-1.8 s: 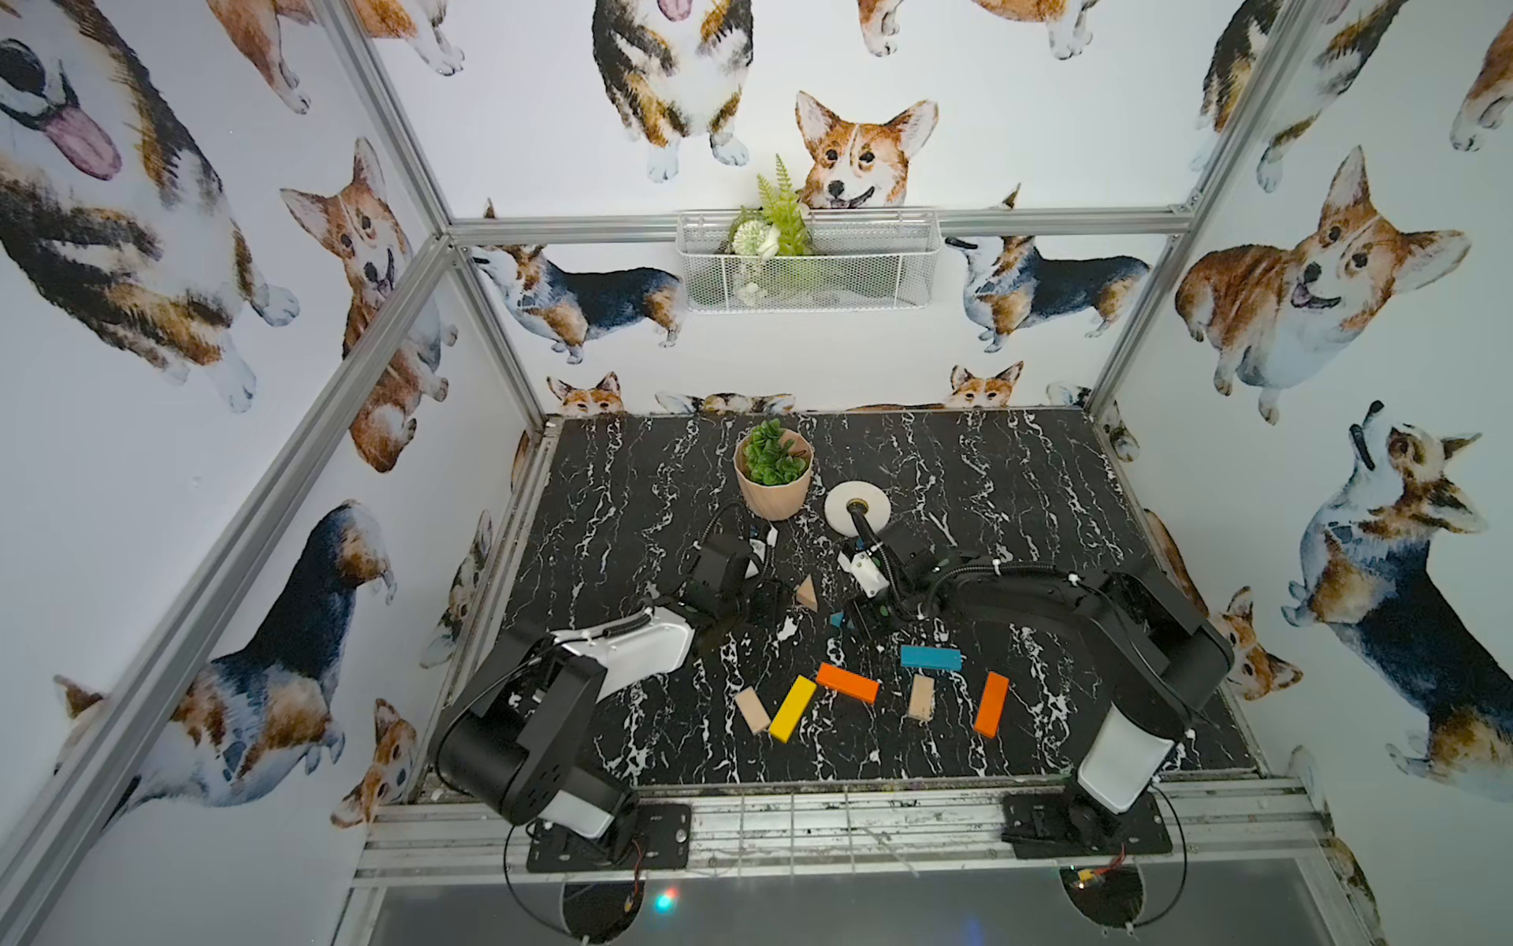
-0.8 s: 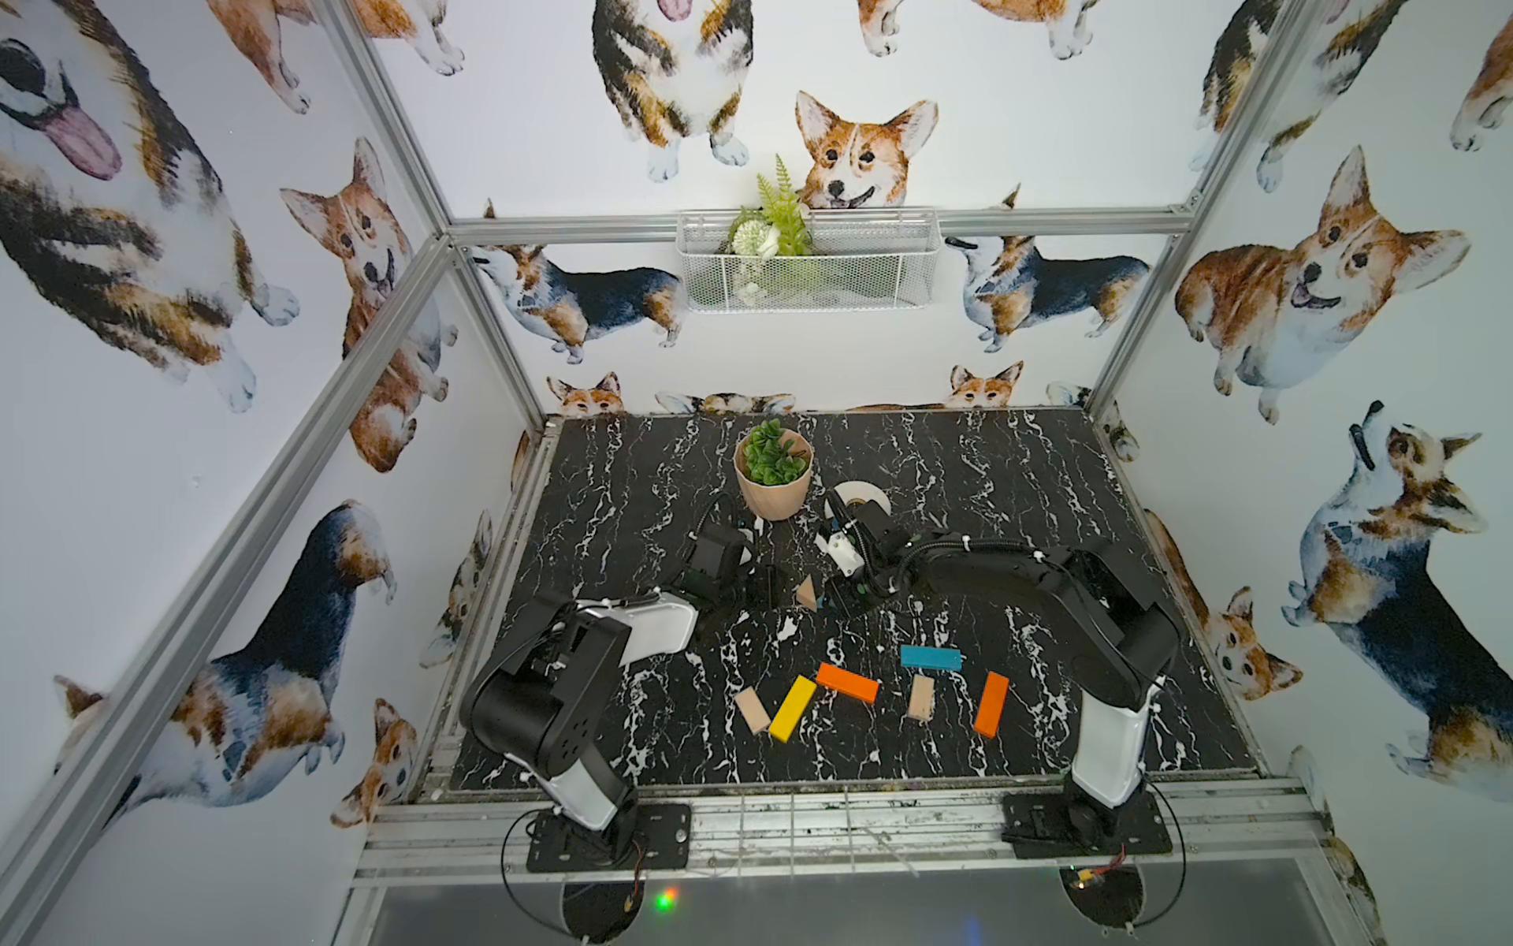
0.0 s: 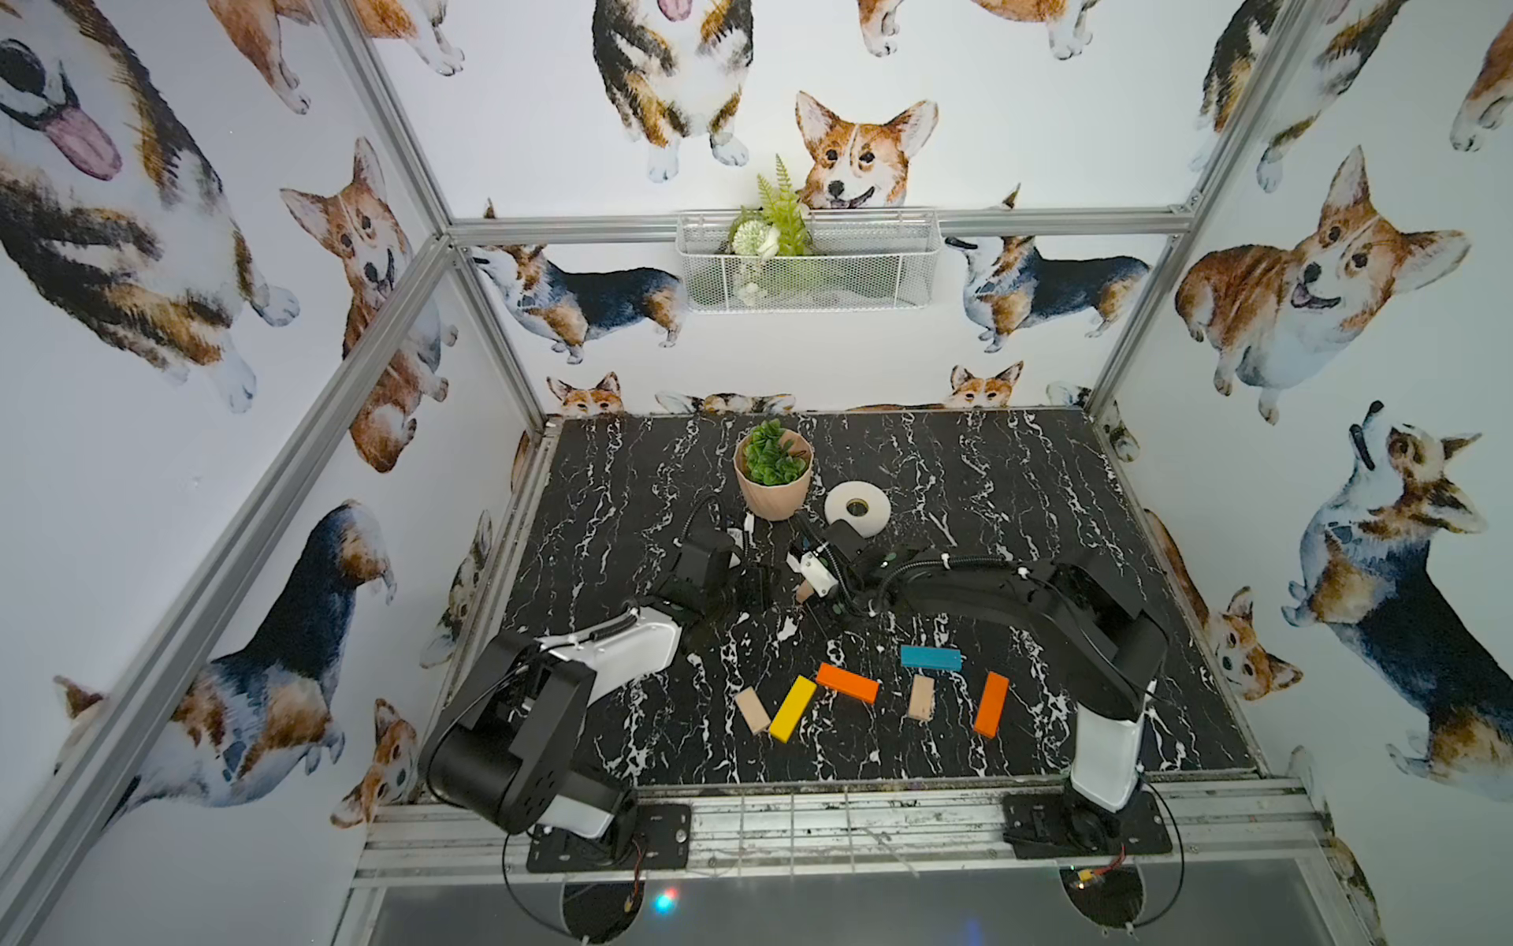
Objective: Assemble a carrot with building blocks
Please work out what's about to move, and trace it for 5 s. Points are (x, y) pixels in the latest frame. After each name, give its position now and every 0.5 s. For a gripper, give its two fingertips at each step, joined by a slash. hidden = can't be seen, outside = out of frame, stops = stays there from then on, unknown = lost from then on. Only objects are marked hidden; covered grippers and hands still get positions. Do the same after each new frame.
teal rectangular block: (931, 657) (931, 657) (931, 657) (931, 657) (931, 657) (906, 657) (859, 657) (816, 657) stops
left gripper: (783, 582)/(780, 598) (784, 584)/(782, 598) (784, 584)/(781, 599) (783, 595)/(780, 612) (830, 633)/(832, 650) (847, 653)/(851, 669) (821, 663)/(824, 678) (794, 675)/(797, 689) (784, 680)/(788, 694) (792, 666)/(797, 681) (790, 664)/(795, 678)
right gripper: (816, 591)/(825, 608) (817, 588)/(827, 604) (829, 591)/(839, 608) (863, 608)/(873, 629) (930, 637)/(936, 663) (929, 645)/(933, 669) (879, 643)/(886, 664) (844, 643)/(853, 661) (871, 643)/(878, 660) (872, 644)/(880, 660) (854, 646)/(863, 664)

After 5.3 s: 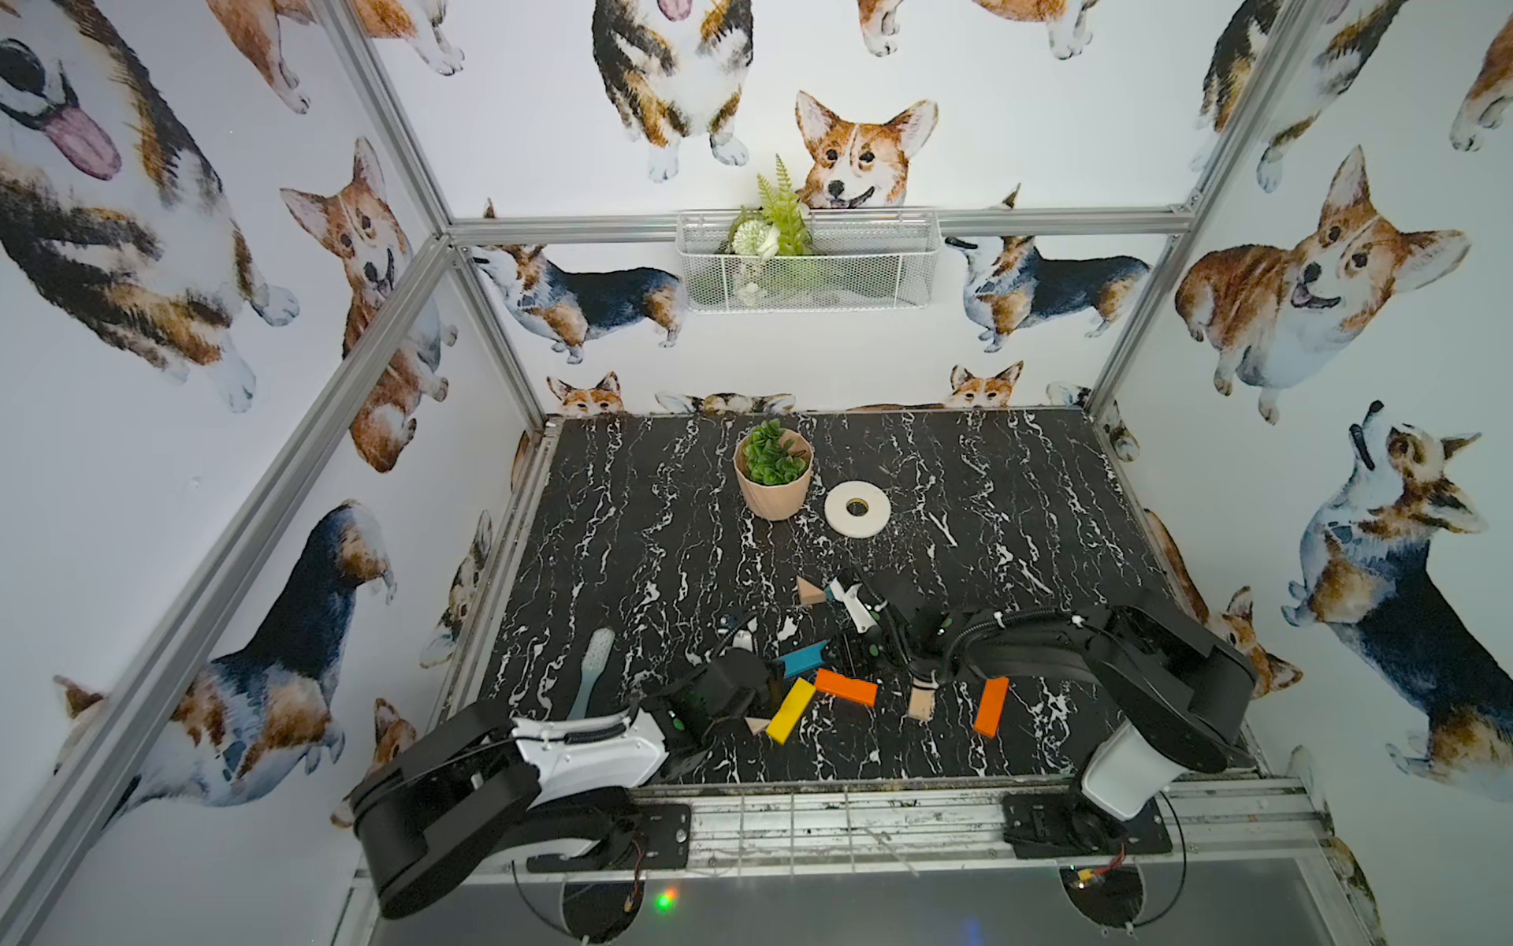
teal rectangular block: (806, 660) (809, 660) (810, 660) (811, 660) (815, 652) (822, 634) (825, 621) (825, 614) (825, 611) (826, 615) (827, 624)
left gripper: (785, 669)/(790, 683) (809, 655)/(813, 669) (807, 651)/(809, 667) (793, 667)/(797, 682) (805, 661)/(809, 675) (812, 639)/(817, 653) (811, 623)/(816, 637) (813, 618)/(818, 632) (812, 616)/(816, 630) (811, 635)/(815, 650) (811, 669)/(813, 684)
right gripper: (832, 643)/(842, 662) (837, 646)/(846, 662) (847, 646)/(854, 662) (851, 646)/(858, 662) (850, 642)/(857, 659) (848, 631)/(855, 649) (846, 621)/(853, 638) (846, 614)/(853, 631) (845, 611)/(852, 628) (854, 632)/(861, 649) (871, 669)/(878, 686)

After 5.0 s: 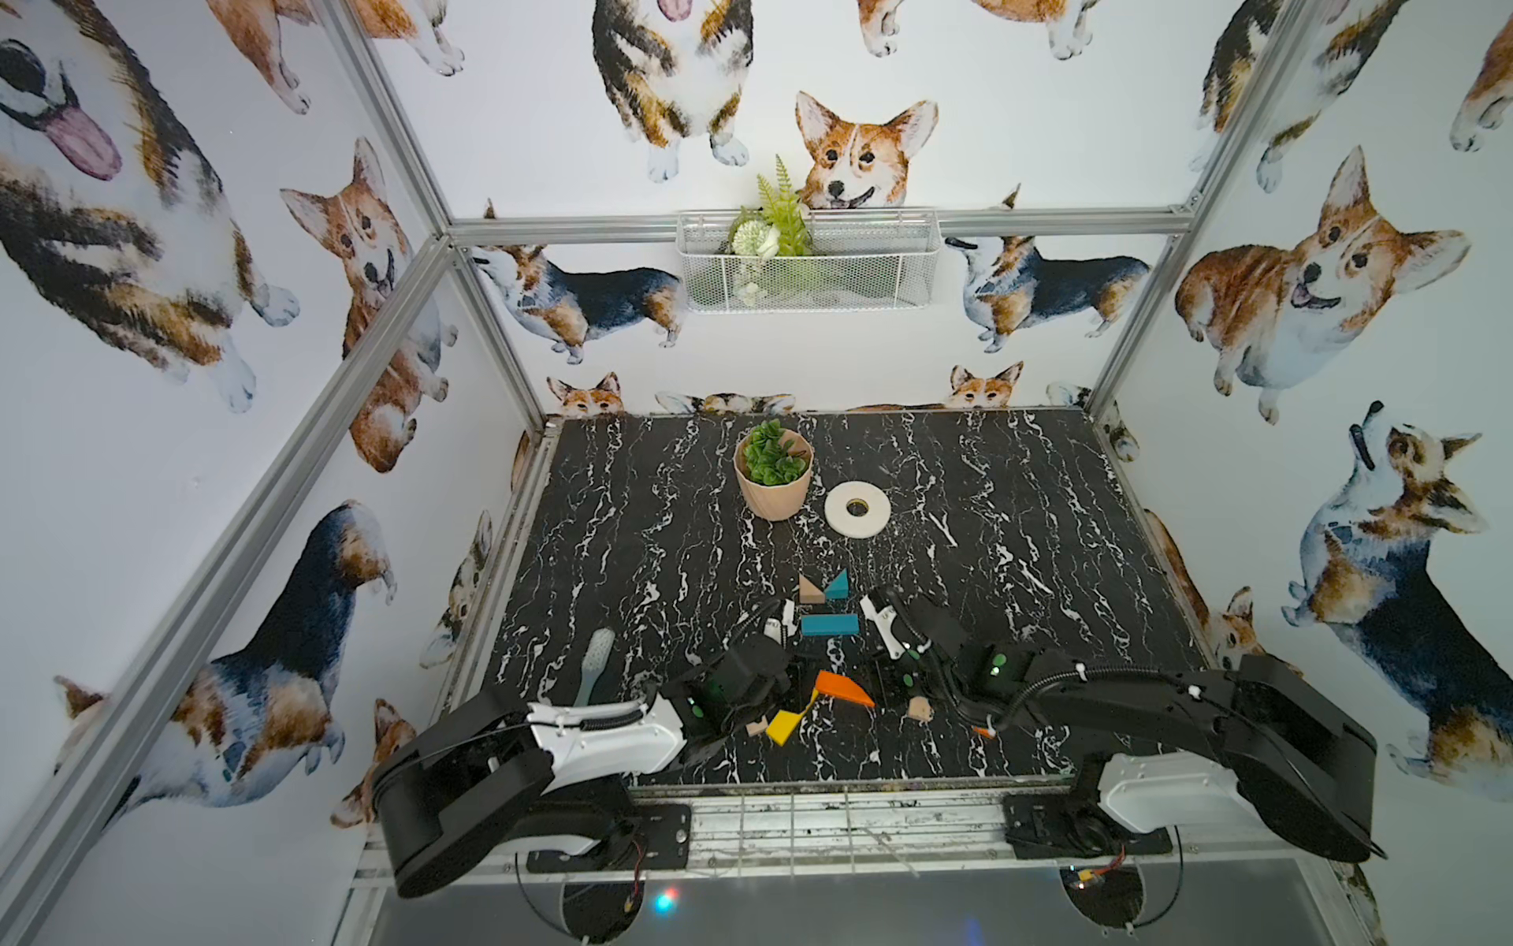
orange rectangular block: (846, 688) (846, 686) (843, 677) (836, 654) (831, 633) stops
left gripper: (811, 672)/(813, 686) (829, 681)/(829, 698) (832, 673)/(832, 689) (824, 653)/(827, 667) (817, 632)/(820, 646) (813, 628)/(816, 642) (805, 631)/(807, 647) (781, 676)/(783, 693) (768, 725)/(770, 740) (778, 740)/(785, 752) (784, 733)/(792, 745)
right gripper: (872, 672)/(880, 688) (881, 691)/(888, 708) (867, 684)/(874, 700) (860, 651)/(867, 668) (851, 632)/(858, 649) (849, 628)/(856, 644) (857, 637)/(864, 654) (841, 667)/(850, 685) (815, 688)/(827, 706) stops

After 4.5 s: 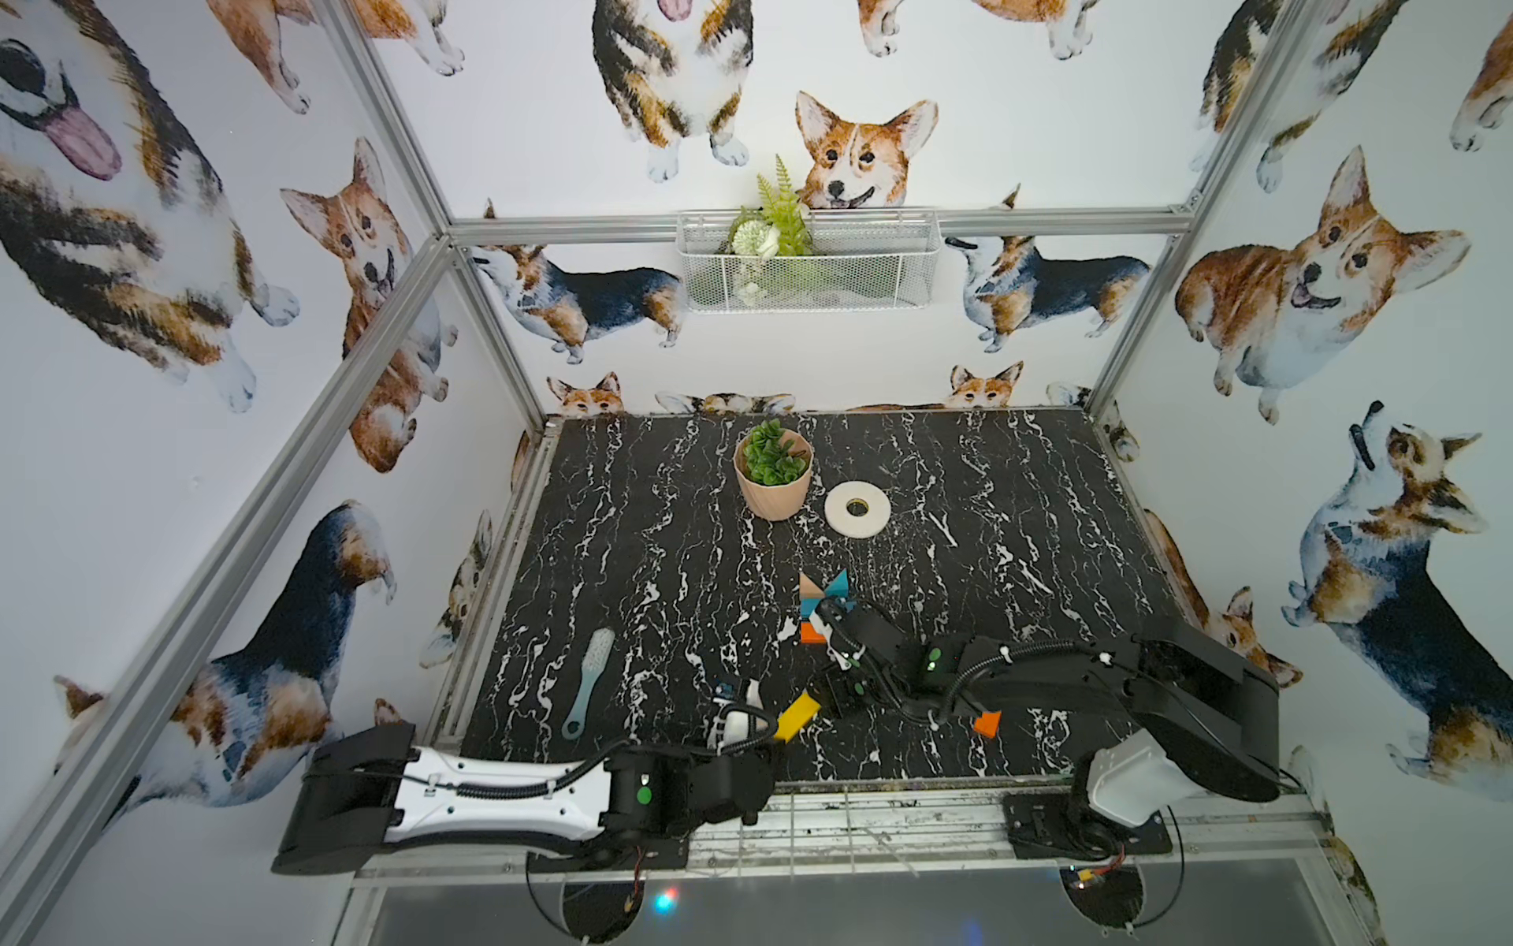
yellow rectangular block: (797, 717) (798, 714) (798, 712) (799, 709) (822, 683) (828, 659) (830, 644) stops
left gripper: (778, 740)/(785, 752) (783, 733)/(791, 745) (789, 726)/(797, 738) (794, 719)/(804, 731) (825, 681)/(832, 693) (823, 659)/(832, 671) (823, 644)/(832, 656) (819, 638)/(829, 650) stops
right gripper: (813, 686)/(825, 705) (816, 687)/(827, 706) (818, 689)/(828, 708) (820, 691)/(830, 709) (844, 672)/(851, 691) (844, 652)/(851, 669) (843, 637)/(850, 656) stops

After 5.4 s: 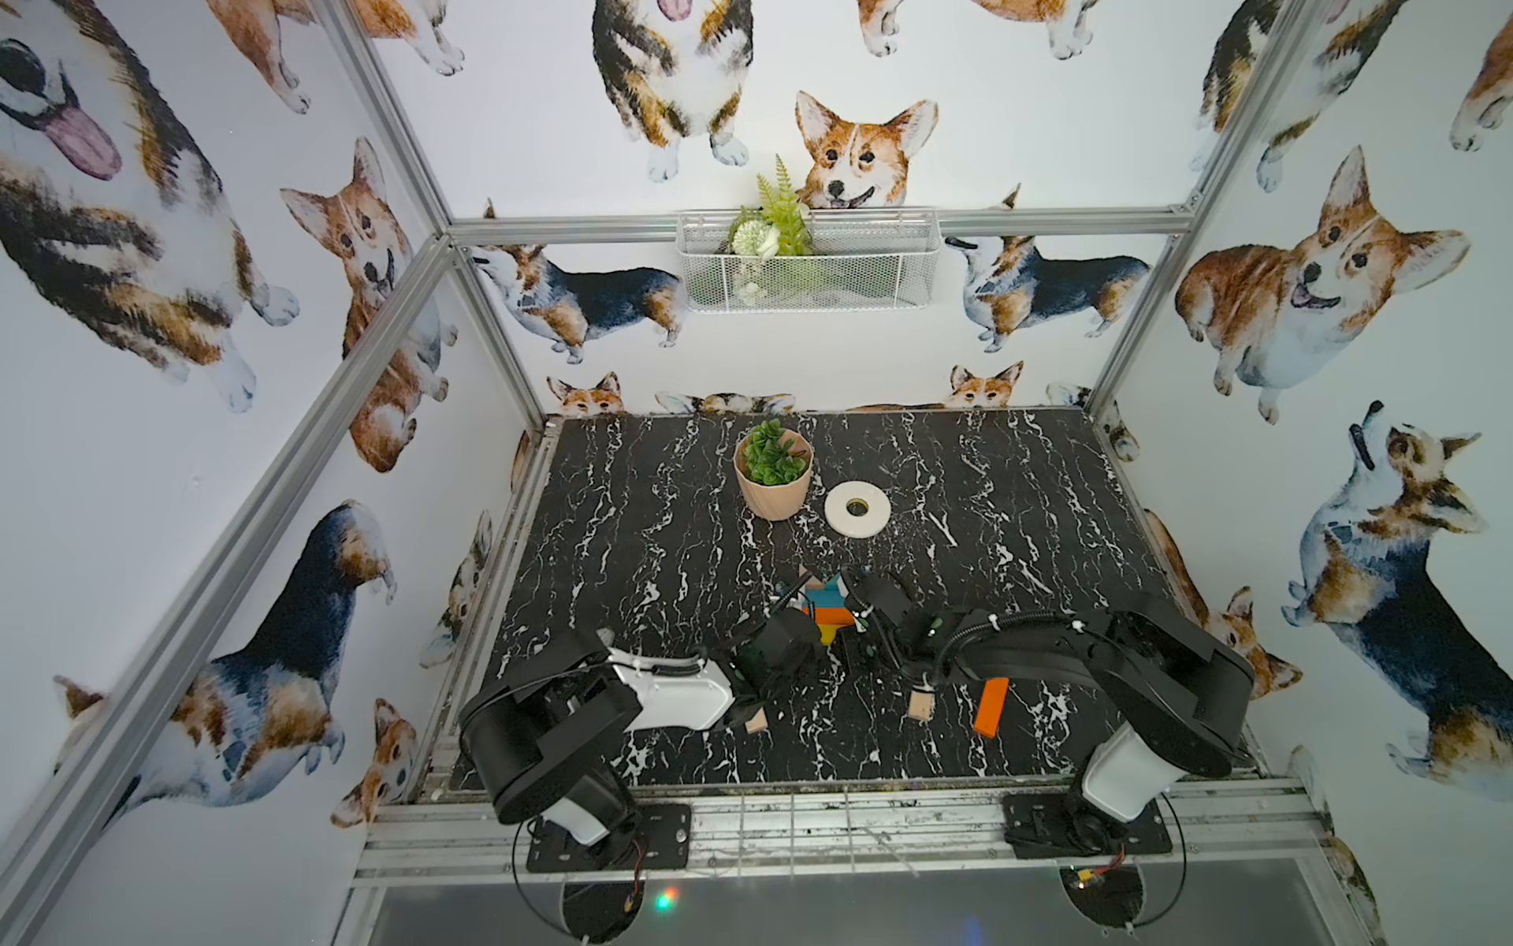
orange rectangular block: (991, 705) (991, 705) (991, 705) (991, 705) (991, 705) (991, 705) hidden hidden (905, 667) (863, 674) (825, 679)
wooden rectangular block: (922, 698) (922, 698) (922, 698) (922, 698) (922, 698) (922, 698) (922, 698) (922, 698) (901, 702) (880, 724) (877, 724)
left gripper: (811, 629)/(820, 643) (816, 629)/(823, 643) (813, 630)/(820, 644) (811, 636)/(816, 650) (792, 662)/(794, 679) (794, 679)/(794, 695) (792, 679)/(792, 695) (792, 679)/(792, 695) (780, 688)/(780, 705) stops
right gripper: (837, 631)/(844, 650) (842, 631)/(849, 650) (843, 633)/(850, 652) (860, 641)/(868, 657) (915, 674)/(927, 698) (974, 695)/(1002, 707) (965, 691)/(989, 696) (943, 686)/(965, 683) (896, 674)/(915, 662) (856, 681)/(872, 665) (826, 689)/(840, 672)

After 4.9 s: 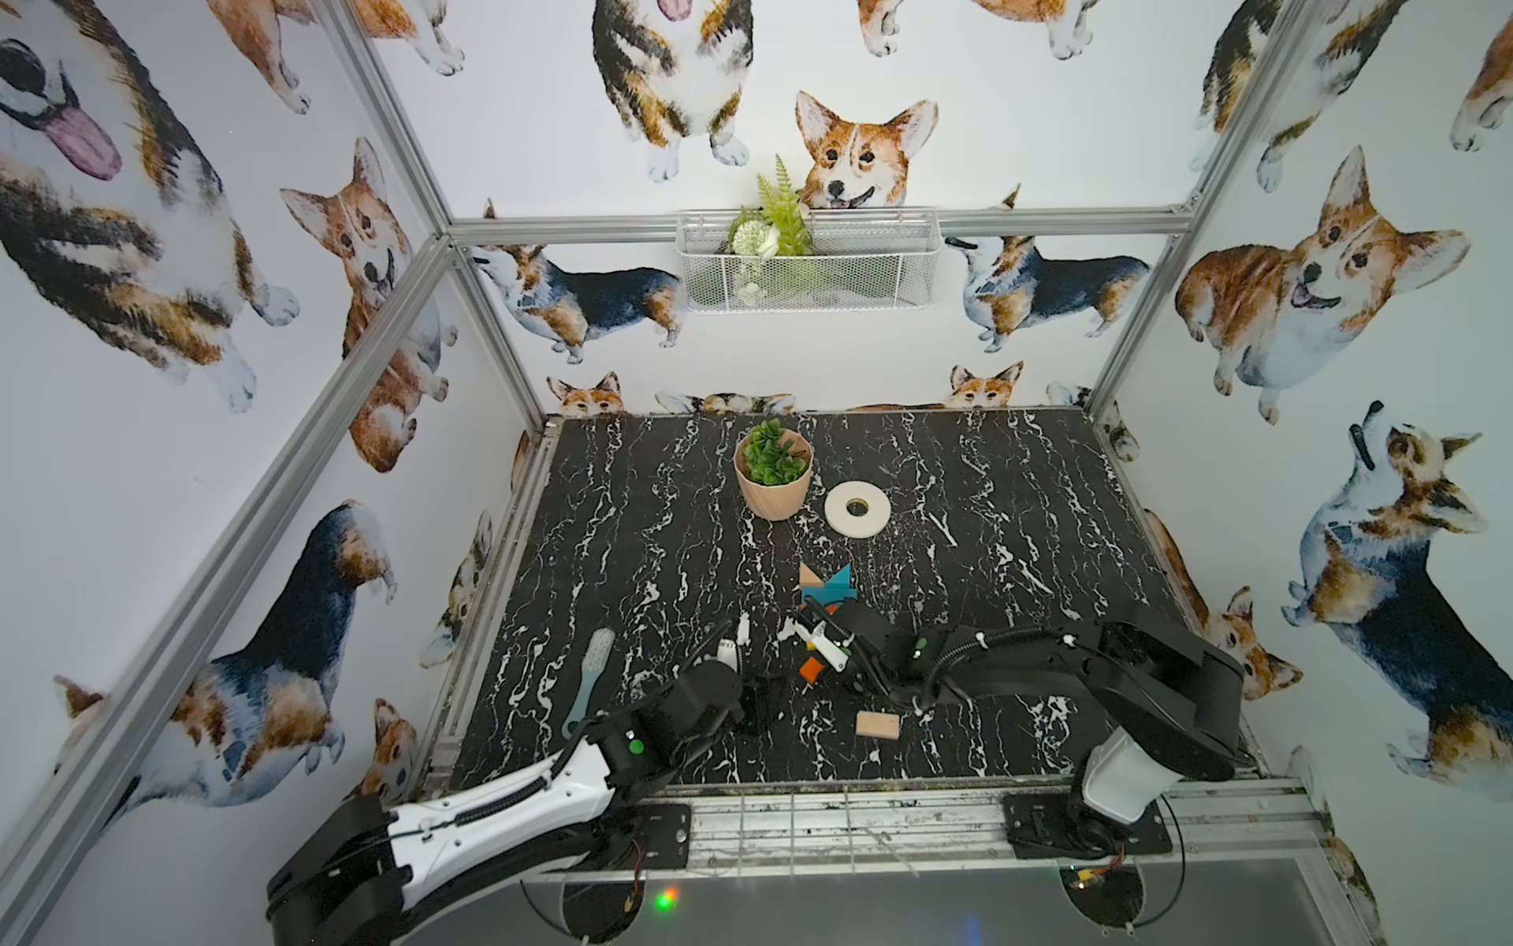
left gripper: (780, 688)/(780, 705) (783, 686)/(783, 702) (801, 673)/(803, 690) (800, 668)/(802, 684) (801, 665)/(803, 681) (799, 660)/(802, 677) (803, 662)/(803, 678) (804, 657)/(806, 674) stops
right gripper: (823, 686)/(837, 669) (851, 707)/(863, 693) (855, 709)/(865, 695) (856, 709)/(865, 695) (854, 705)/(863, 691) (851, 705)/(861, 691) (851, 701)/(858, 684) (858, 692)/(865, 676) (862, 680)/(865, 664) (866, 669)/(865, 652) (868, 662)/(865, 646)

